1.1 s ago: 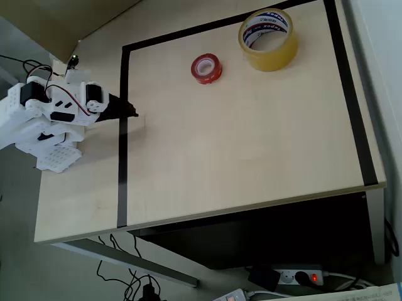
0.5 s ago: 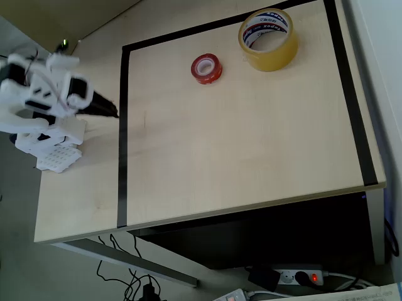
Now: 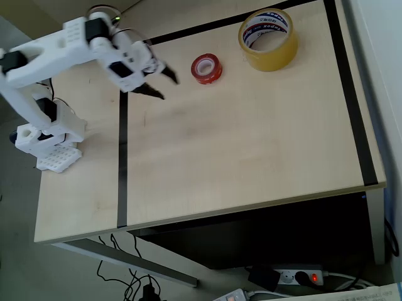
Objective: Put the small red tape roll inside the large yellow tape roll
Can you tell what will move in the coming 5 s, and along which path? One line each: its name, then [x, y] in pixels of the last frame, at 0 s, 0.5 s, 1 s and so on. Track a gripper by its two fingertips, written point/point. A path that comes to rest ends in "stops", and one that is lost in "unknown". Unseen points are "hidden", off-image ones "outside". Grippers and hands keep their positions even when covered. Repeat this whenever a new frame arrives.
small red tape roll: [207, 69] [207, 69] [207, 69] [203, 72] [199, 79] [215, 58] [241, 22] [252, 26] [264, 44] stops
gripper: [164, 96]/[176, 86] [181, 80]/[202, 58] [182, 84]/[203, 63] [180, 88]/[202, 69] [188, 92]/[192, 88] [204, 72]/[208, 67] [239, 28]/[240, 22] [244, 39]/[248, 29] [215, 78]/[216, 77] [161, 84]/[161, 84] [138, 119]/[138, 119]

